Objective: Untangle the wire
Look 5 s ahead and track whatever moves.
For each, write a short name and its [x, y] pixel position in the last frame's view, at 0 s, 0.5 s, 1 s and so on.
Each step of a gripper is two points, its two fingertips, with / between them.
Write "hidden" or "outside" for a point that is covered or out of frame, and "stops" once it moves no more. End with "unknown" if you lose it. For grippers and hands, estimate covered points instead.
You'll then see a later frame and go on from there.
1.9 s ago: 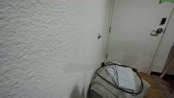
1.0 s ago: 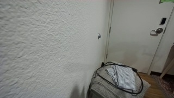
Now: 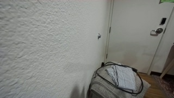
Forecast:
gripper: outside outside outside [160, 21]/[153, 21] [149, 19]/[139, 20] [146, 23]/[136, 23] [149, 24]/[139, 27] [151, 27]/[141, 31] [150, 41]/[139, 44] [150, 41]/[139, 44] [155, 50]/[144, 53]

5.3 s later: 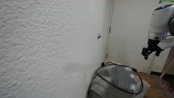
gripper: [156, 56]/[146, 59] [156, 62]/[146, 65] [157, 64]/[147, 68] [156, 73]/[146, 76] [149, 75]/[140, 77] [146, 76]/[137, 78] [143, 76]/[138, 78] [140, 75]/[139, 75] [140, 73]/[139, 74] [140, 77]/[139, 77] [140, 78]/[139, 79]

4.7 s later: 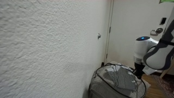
black cable: [121, 80] [122, 80] [122, 79] [122, 78] [122, 76] [123, 76] [124, 78] [124, 80] [123, 81] [121, 81] [120, 80]
gripper: [139, 77]/[139, 78] [140, 78]/[139, 79] [141, 77]/[140, 77] [141, 72]/[140, 73] [141, 69]/[141, 69] [144, 68]/[143, 69] [145, 72]/[144, 72] [144, 76]/[143, 76] [142, 79]/[141, 80] [146, 80]/[143, 83] [150, 72]/[144, 78]

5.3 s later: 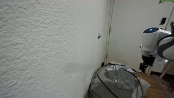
gripper: [150, 66]/[143, 72] [149, 62]/[143, 67] [149, 61]/[143, 66] [148, 60]/[144, 66] [143, 56]/[143, 62] [139, 58]/[141, 63] [138, 58]/[140, 64] [137, 62]/[139, 68] [135, 64]/[137, 69] [134, 64]/[136, 69] [133, 65]/[135, 71]

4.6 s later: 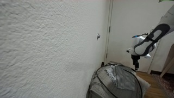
gripper: [134, 64]/[136, 70] [133, 66]/[135, 71] [132, 67]/[134, 72] [132, 69]/[133, 72] [132, 67]/[133, 69] [134, 64]/[136, 66] [140, 70]/[141, 72] [144, 78]/[146, 81] [142, 80]/[145, 83] [141, 79]/[144, 83] [137, 73]/[144, 80]

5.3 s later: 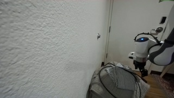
gripper: [136, 69]/[142, 76] [137, 68]/[144, 76] [139, 73]/[148, 82] [140, 78]/[150, 87] [136, 71]/[142, 80] [136, 71]/[141, 79] [138, 74]/[142, 83] [133, 73]/[136, 81] [129, 67]/[128, 74] [134, 66]/[133, 72] [144, 75]/[143, 83]

